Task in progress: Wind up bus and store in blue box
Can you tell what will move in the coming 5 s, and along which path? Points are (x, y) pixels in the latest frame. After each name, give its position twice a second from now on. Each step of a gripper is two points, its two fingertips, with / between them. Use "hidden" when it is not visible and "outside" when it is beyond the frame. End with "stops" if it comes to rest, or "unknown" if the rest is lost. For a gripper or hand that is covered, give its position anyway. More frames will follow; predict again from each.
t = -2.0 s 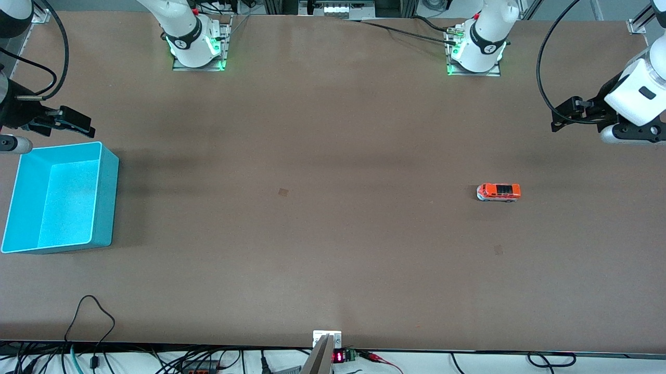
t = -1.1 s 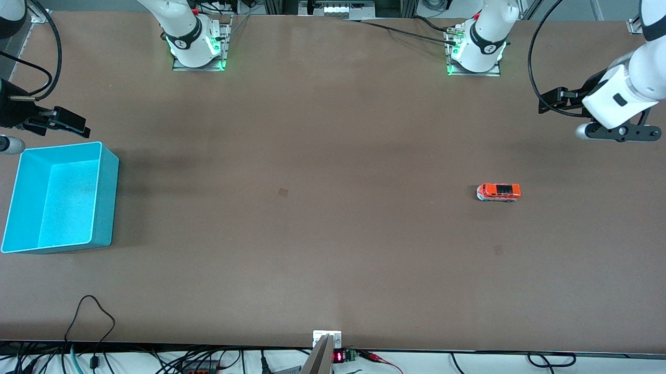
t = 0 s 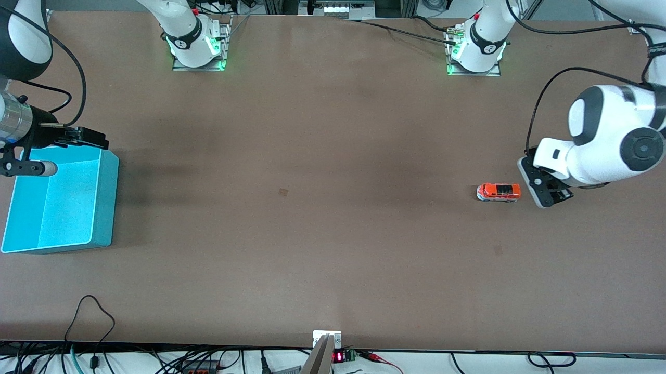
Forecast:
orange toy bus: (498, 192) (498, 192) (498, 192) (499, 193) (505, 194) (526, 193) (550, 192) (559, 192) (547, 191) (499, 193) (411, 197)
robot's left gripper: (525, 163)/(540, 191) (509, 175)/(516, 203) (498, 181)/(503, 207) (497, 187)/(499, 200) (501, 187)/(503, 200) (525, 186)/(528, 199) (551, 186)/(554, 198) (560, 183)/(563, 198) (570, 173)/(573, 200) (570, 170)/(576, 200) (571, 160)/(585, 189)

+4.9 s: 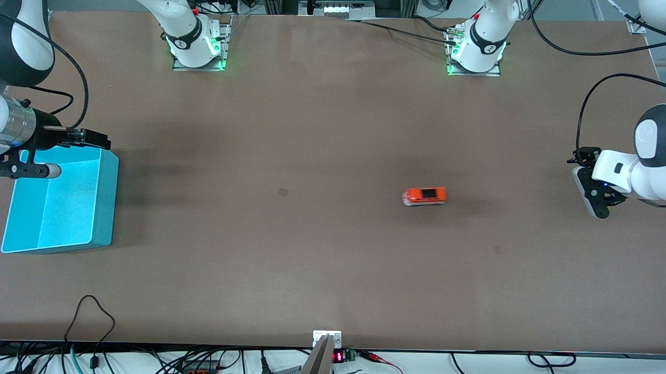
orange toy bus: (425, 196) (304, 201) (173, 206) (136, 208) stops
robot's left gripper: (570, 162)/(583, 191) (573, 142)/(597, 166) (573, 116)/(612, 128) (589, 100)/(636, 107) (589, 116)/(635, 118) (569, 117)/(613, 118) stops
robot's right gripper: (71, 144)/(107, 145) (71, 144)/(107, 146) (70, 144)/(106, 146) (72, 141)/(107, 143) (78, 144)/(114, 144) (101, 150)/(132, 139) (107, 171)/(128, 148) (115, 190)/(128, 163) (132, 200)/(136, 173) (133, 212)/(135, 186) (135, 218)/(138, 193)

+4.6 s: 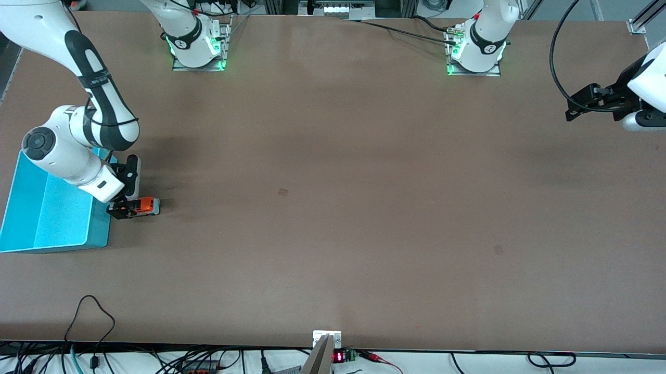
orange toy bus: (137, 208) (137, 208) (137, 208) (135, 203) (82, 193) (56, 184) (59, 183) (66, 183) stops
robot's right gripper: (133, 213)/(136, 188) (135, 219)/(139, 194) (136, 215)/(139, 201) (129, 209)/(138, 195) (79, 197)/(97, 186) (38, 183)/(58, 179) (57, 184)/(73, 183) (57, 184)/(78, 183) (44, 186)/(73, 184) (19, 176)/(53, 171) (28, 159)/(66, 153)

